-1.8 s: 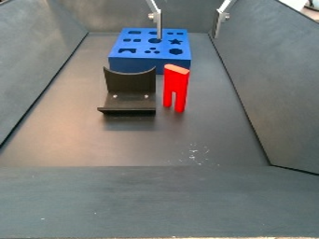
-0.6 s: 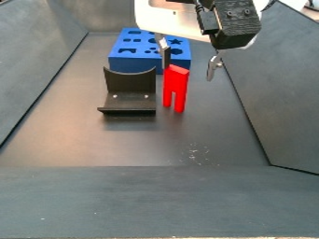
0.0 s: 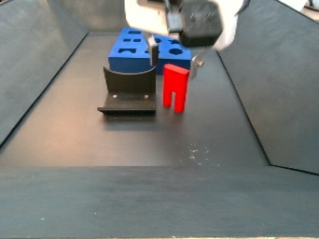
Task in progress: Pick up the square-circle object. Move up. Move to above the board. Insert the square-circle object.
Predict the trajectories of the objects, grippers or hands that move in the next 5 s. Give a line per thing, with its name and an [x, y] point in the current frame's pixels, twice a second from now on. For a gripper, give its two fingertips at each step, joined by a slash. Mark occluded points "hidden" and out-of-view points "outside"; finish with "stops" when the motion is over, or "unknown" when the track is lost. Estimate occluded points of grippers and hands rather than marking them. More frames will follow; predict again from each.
red two-pronged peg: [175, 87] [175, 87] [175, 87] [177, 87] [177, 87] [178, 85] [179, 69] [185, 45] [192, 14] hidden hidden
gripper: [156, 65]/[190, 76] [160, 74]/[191, 86] [160, 77]/[193, 89] [169, 80]/[184, 86] [169, 78]/[183, 83] [170, 79]/[185, 84] [170, 64]/[185, 69] [175, 42]/[192, 46] [182, 5]/[202, 7] outside outside

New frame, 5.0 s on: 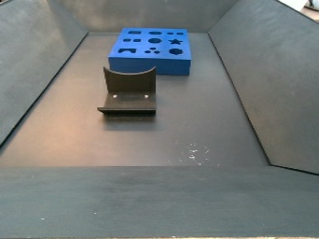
red two-pronged peg: hidden hidden hidden hidden hidden [174, 0] [172, 0] [174, 5] [177, 11] [179, 15] [177, 16]
gripper: outside outside outside outside outside outside outside outside [171, 6]/[183, 6] [173, 10]/[185, 10] [171, 10]/[182, 10]

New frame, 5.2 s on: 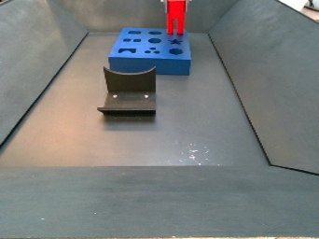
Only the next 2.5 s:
red two-pronged peg: [176, 16] [176, 17] [177, 22] [177, 29] [174, 31] [173, 31]
gripper: [170, 11]/[181, 10] [170, 12]/[182, 12] [171, 17]/[182, 16] [171, 24]/[182, 24] [168, 27]/[179, 27] [167, 27]/[178, 27]

